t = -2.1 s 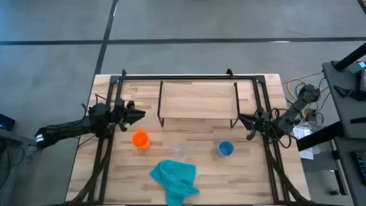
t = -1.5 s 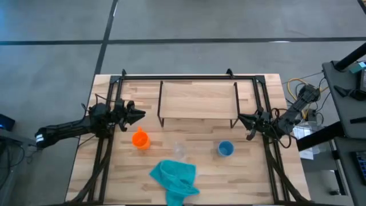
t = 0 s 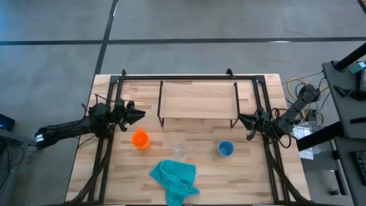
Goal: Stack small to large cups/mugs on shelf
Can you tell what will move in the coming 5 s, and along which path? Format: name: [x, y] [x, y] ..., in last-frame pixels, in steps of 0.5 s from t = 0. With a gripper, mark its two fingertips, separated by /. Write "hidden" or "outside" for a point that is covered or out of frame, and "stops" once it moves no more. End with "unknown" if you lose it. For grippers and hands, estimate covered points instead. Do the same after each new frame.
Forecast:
robot's left gripper: [145, 114]/[145, 116] [145, 114]/[145, 116] [145, 114]/[145, 116] [145, 113]/[145, 115] [142, 109]/[141, 111] [144, 102]/[144, 105] [157, 99]/[157, 102] [154, 96]/[154, 99] [152, 95]/[151, 99] stops
robot's right gripper: [238, 115]/[238, 114] [238, 115]/[238, 114] [238, 115]/[238, 114] [238, 115]/[238, 114] [241, 111]/[241, 111] [261, 86]/[261, 85] [260, 87]/[260, 85] [257, 88]/[258, 86] stops

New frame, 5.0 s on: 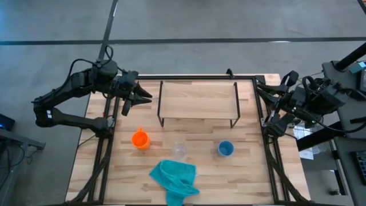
robot's right gripper: [255, 89]/[256, 86] [249, 97]/[250, 95] [245, 125]/[245, 123] [241, 137]/[240, 135] [232, 144]/[231, 142] [227, 154]/[227, 153] [226, 157]/[225, 155] [226, 156]/[226, 155] [225, 156]/[225, 155] [222, 157]/[222, 155] [225, 156]/[225, 154]

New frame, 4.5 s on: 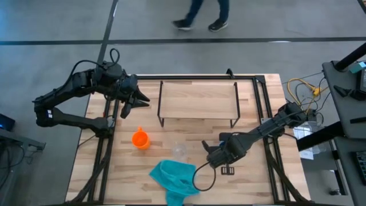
blue plastic cup: [225, 149] hidden hidden hidden [222, 130] [210, 113] hidden hidden [201, 94] hidden hidden
robot's right gripper: [222, 157]/[222, 155] [225, 156]/[225, 154] [225, 155]/[225, 154] [225, 155]/[225, 155] [221, 142]/[221, 142] [210, 113]/[210, 113] [191, 113]/[191, 113] [196, 105]/[196, 105] [203, 99]/[203, 99] [220, 105]/[220, 105] [227, 110]/[227, 110]

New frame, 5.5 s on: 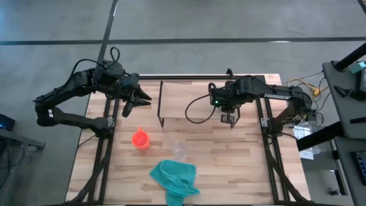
orange mug: [141, 139] [141, 139] [141, 139] [141, 139] [141, 139] [141, 139] [141, 139] [141, 139] [146, 137] [164, 128] [180, 108]
robot's left gripper: [151, 99]/[151, 102] [151, 99]/[151, 102] [151, 99]/[151, 102] [142, 111]/[142, 114] [141, 128]/[142, 130] [149, 138]/[150, 140] [150, 143]/[151, 145] [149, 143]/[151, 145] [149, 143]/[149, 143] [162, 135]/[162, 135] [176, 113]/[176, 113]
robot's right gripper: [224, 107]/[224, 104] [217, 100]/[217, 97] [205, 120]/[204, 117] [199, 132]/[199, 129] [196, 132]/[196, 129] [194, 130]/[194, 126] [194, 130]/[194, 127] [194, 130]/[194, 127] [194, 130]/[194, 127] [196, 130]/[196, 127] [201, 134]/[201, 131]

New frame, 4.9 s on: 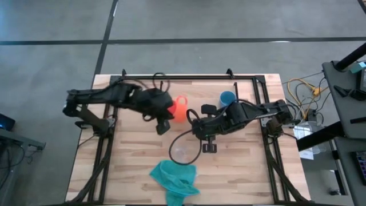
orange mug: [178, 110] [189, 100] [195, 100] [198, 100] [204, 102] stops
robot's left gripper: [175, 116]/[175, 116] [186, 105]/[186, 105] [193, 104]/[193, 104] [195, 103]/[195, 103] [199, 101]/[199, 103] [192, 91]/[192, 93] [169, 96]/[169, 98] [167, 117]/[167, 119] [173, 135]/[173, 136] [180, 140]/[181, 142] [177, 142]/[177, 144]
robot's right gripper: [199, 133]/[199, 130] [208, 142]/[208, 139] [208, 143]/[208, 140] [208, 142]/[208, 140] [207, 139]/[207, 137] [215, 123]/[215, 120] [222, 116]/[223, 114] [221, 143]/[220, 141] stops

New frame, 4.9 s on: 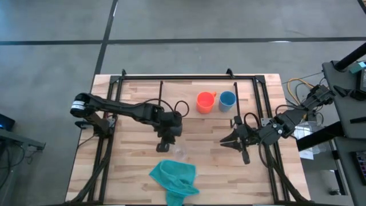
clear plastic cup: [180, 151] [180, 151] [180, 152] [180, 153] [180, 153] [178, 154] [182, 156] [178, 129] [174, 108] [175, 105] [175, 101]
robot's left gripper: [176, 142]/[176, 144] [174, 144]/[174, 146] [178, 148]/[178, 149] [175, 149]/[176, 150] [175, 149]/[175, 150] [175, 150]/[176, 151] [181, 152]/[181, 153] [176, 128]/[176, 129] [170, 99]/[170, 99] [172, 97]/[172, 97] [175, 95]/[175, 95]

